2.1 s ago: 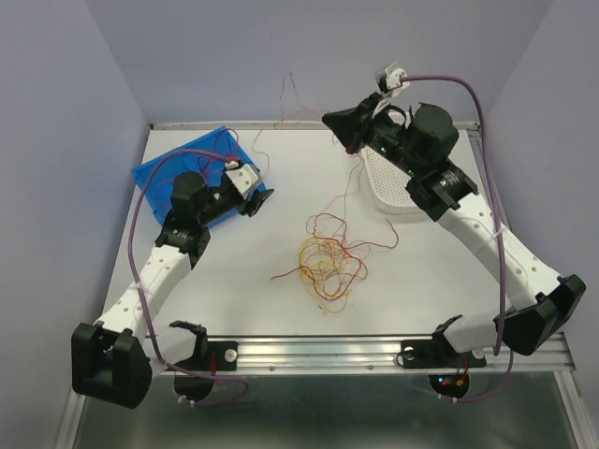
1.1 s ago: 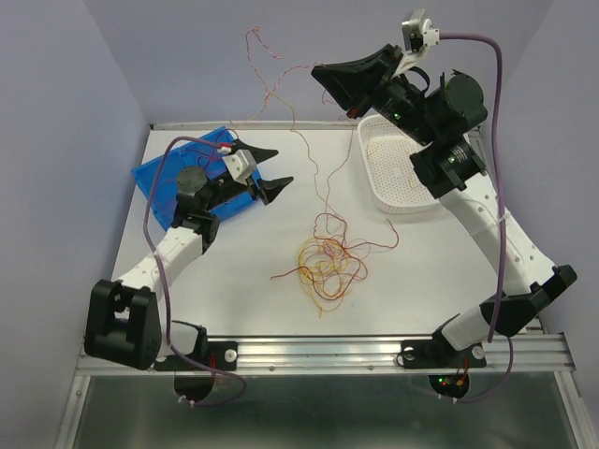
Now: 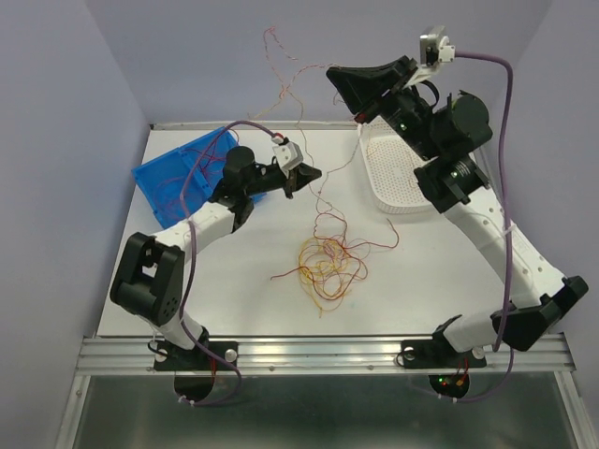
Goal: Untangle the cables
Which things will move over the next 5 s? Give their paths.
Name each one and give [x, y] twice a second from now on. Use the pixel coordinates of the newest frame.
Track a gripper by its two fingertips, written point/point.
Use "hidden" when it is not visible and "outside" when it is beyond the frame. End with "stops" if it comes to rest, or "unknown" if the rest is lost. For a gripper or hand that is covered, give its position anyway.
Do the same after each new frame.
red-and-white twisted wire: [314, 98] [422, 78] [402, 91] [329, 101] [281, 117] [244, 145] [231, 173] [240, 188] [267, 201] [285, 198] [285, 198]
thin yellow wire: [299, 159] [309, 202] [289, 190] [236, 167] [169, 151] [148, 172] [167, 170] [169, 173] [178, 181] [215, 168] [244, 176]
thick yellow wire: [321, 269] [321, 269] [312, 267] [292, 264] stops
thick red wire: [337, 254] [337, 254] [331, 252] [316, 245] stops
thin red wire: [335, 260] [335, 260] [327, 256] [307, 245] stops
thin orange-yellow wire: [328, 276] [327, 276] [319, 273] [296, 268] stops
robot's left gripper: [321, 172]/[321, 172] [290, 193]/[290, 193] [271, 152]/[271, 152] [214, 81]/[214, 81] [124, 50]/[124, 50] [98, 83]/[98, 83] [106, 95]/[106, 95] [123, 98]/[123, 98] [141, 96]/[141, 96] [194, 96]/[194, 96] [227, 111]/[227, 111]
robot's right gripper: [331, 65]/[331, 65] [502, 10]/[502, 10] [395, 30]/[395, 30] [347, 51]/[347, 51] [285, 93]/[285, 93] [238, 113]/[238, 113] [233, 143]/[233, 143] [229, 158]/[231, 157] [227, 148]/[240, 131] [254, 194]/[256, 163] [255, 192]/[256, 167]

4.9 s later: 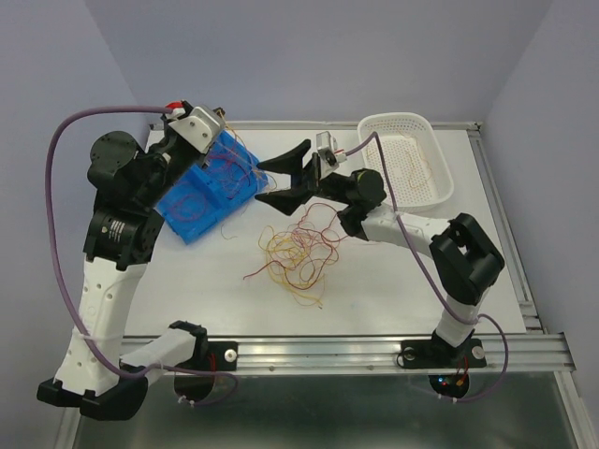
red-and-white twisted wire: [285, 198] [285, 198] [288, 196] [288, 196] [288, 196] [288, 196] [288, 196] [288, 196] [289, 196] [295, 196] [260, 159]
thin yellow wire: [245, 173] [239, 187] [358, 94] [363, 113] [369, 133] [374, 152] stops
robot's left gripper: [224, 110]/[224, 110] [235, 114]/[235, 114] [247, 141]/[273, 165] [246, 159]/[272, 181] [241, 153]/[268, 174] [249, 162]/[272, 183] [280, 162]/[283, 189] [305, 189]/[298, 208] [307, 203]/[302, 213] [303, 195]/[303, 195] [264, 130]/[264, 130]
robot's right gripper: [255, 194]/[256, 165] [257, 174]/[257, 174] [375, 104]/[375, 104] [408, 124]/[408, 124] [404, 141]/[427, 148] [381, 138]/[404, 141] [365, 154]/[387, 154] [365, 156]/[387, 156] [363, 162]/[384, 161] [370, 162]/[392, 162] [373, 163]/[395, 164]

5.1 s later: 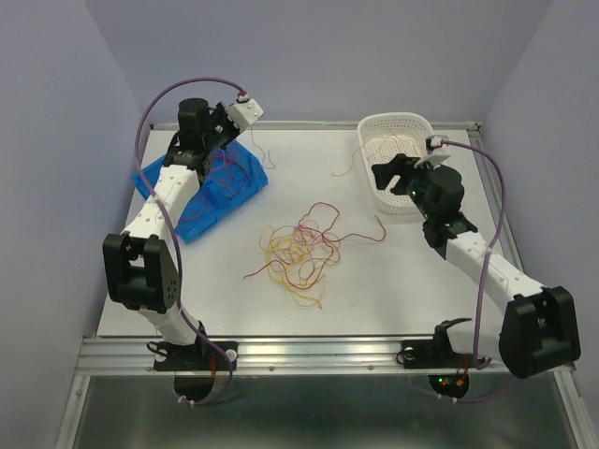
red-and-white twisted wire: [251, 150] [231, 155] [231, 168] [228, 169] stops
thick yellow wire: [292, 264] [292, 264] [292, 264] [292, 264] [292, 264] [292, 264] [292, 264] [291, 261] [288, 253] [291, 207] [293, 164]
thin orange-yellow wire: [296, 268] [296, 268] [296, 268] [296, 268] [296, 268] [296, 268] [296, 268] [296, 268] [297, 268] [296, 260] [302, 279]
robot's left gripper: [234, 120]/[234, 120] [214, 127]/[214, 127] [218, 155]/[218, 155] [206, 126]/[213, 139] [213, 121]/[227, 140] [263, 164]/[276, 185] [273, 179]/[283, 201] [250, 162]/[265, 181] [247, 162]/[263, 179] [251, 160]/[266, 181] [262, 169]/[273, 192]
robot's right gripper: [373, 165]/[395, 165] [374, 167]/[395, 167] [372, 167]/[393, 168] [369, 169]/[390, 169] [345, 195]/[364, 195] [333, 224]/[353, 219] [304, 235]/[316, 225] [291, 239]/[299, 229] [291, 222]/[291, 222] [308, 143]/[308, 143] [327, 87]/[327, 87]

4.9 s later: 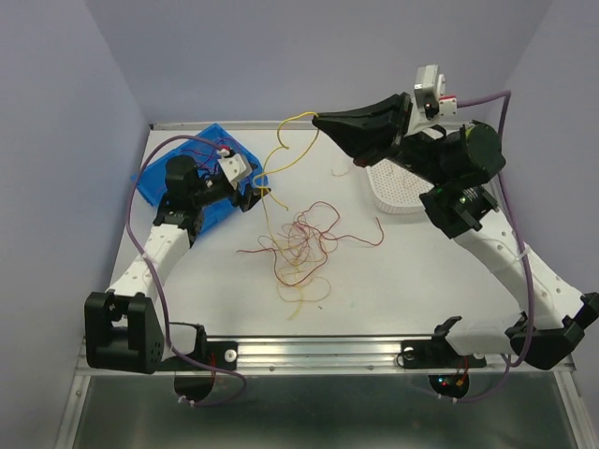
thick yellow wire: [281, 189] [322, 118] [359, 74] [379, 65] [403, 69] [417, 76] [404, 84] [413, 111] [393, 154] stops
robot's left gripper: [258, 166]/[271, 189] [267, 176]/[277, 198] [275, 180]/[284, 203] [313, 191]/[317, 213] [334, 195]/[339, 210] [309, 182]/[317, 196] [308, 183]/[316, 197] [307, 181]/[316, 196] [306, 178]/[314, 193] stops
robot's right gripper: [314, 113]/[314, 113] [368, 5]/[368, 5] outside outside outside outside outside [466, 62]/[466, 62] [423, 126]/[423, 126] [387, 155]/[387, 155] [388, 150]/[399, 154]

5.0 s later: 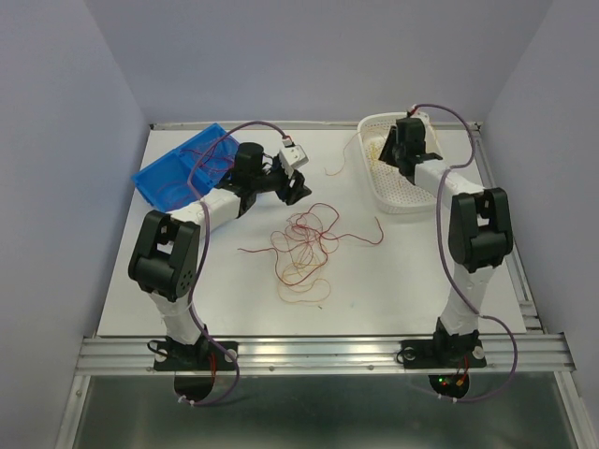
thin yellow wire: [366, 151] [366, 151] [366, 151] [366, 150] [371, 150] [391, 153] stops
robot's left gripper: [303, 177]/[312, 192] [301, 175]/[310, 190] [285, 166]/[296, 178] [285, 164]/[296, 177] [285, 164]/[296, 176] [285, 164]/[296, 177] [284, 163]/[296, 176] [283, 167]/[294, 181] [273, 177]/[283, 195] [269, 182]/[280, 201] [269, 181]/[280, 200]
robot's right gripper: [386, 153]/[397, 157] [363, 134]/[377, 135] [332, 153]/[348, 156] [343, 152]/[351, 154] [353, 143]/[353, 143] [402, 144]/[402, 144] [393, 166]/[402, 169] [384, 150]/[398, 152] [337, 230]/[349, 226] [335, 235]/[346, 230] [345, 237]/[349, 235]

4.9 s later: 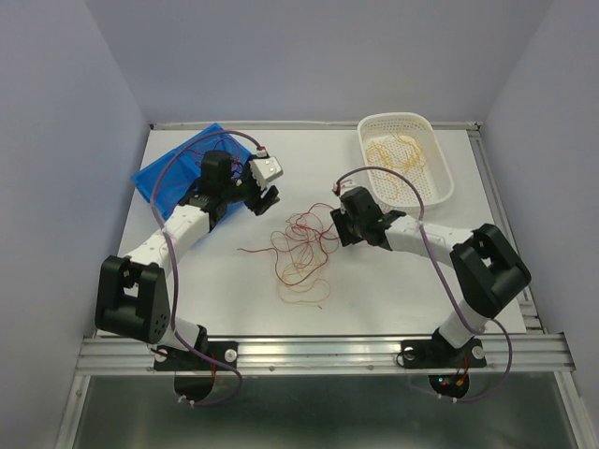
thick red wire: [313, 241] [307, 240] [298, 226] [296, 223] [300, 224] [303, 203] [271, 161] [210, 154] [214, 138] [215, 131] [214, 132]
thin red wire: [303, 240] [305, 240] [302, 243] [301, 245] [301, 245] [300, 242] [292, 224] [284, 213] stops
thin orange-yellow wire: [303, 281] [303, 281] [303, 281] [302, 282] [302, 282] [300, 278] [267, 243] [251, 229] stops
robot's left gripper: [269, 180]/[280, 199] [270, 183]/[280, 202] [272, 186]/[282, 209] [288, 192]/[297, 216] [306, 206]/[314, 225] [311, 212]/[311, 212] [275, 121]/[275, 121] [215, 61]/[215, 61] [199, 51]/[199, 51] [211, 41]/[211, 41] [189, 60]/[189, 60]
robot's right gripper: [341, 236]/[353, 231] [335, 239]/[335, 239] [332, 173]/[332, 173] [320, 178]/[320, 178] [335, 170]/[335, 170] [354, 153]/[354, 153] [339, 165]/[339, 165] [282, 166]/[282, 166] [246, 163]/[246, 163] [228, 156]/[228, 156] [228, 174]/[228, 174]

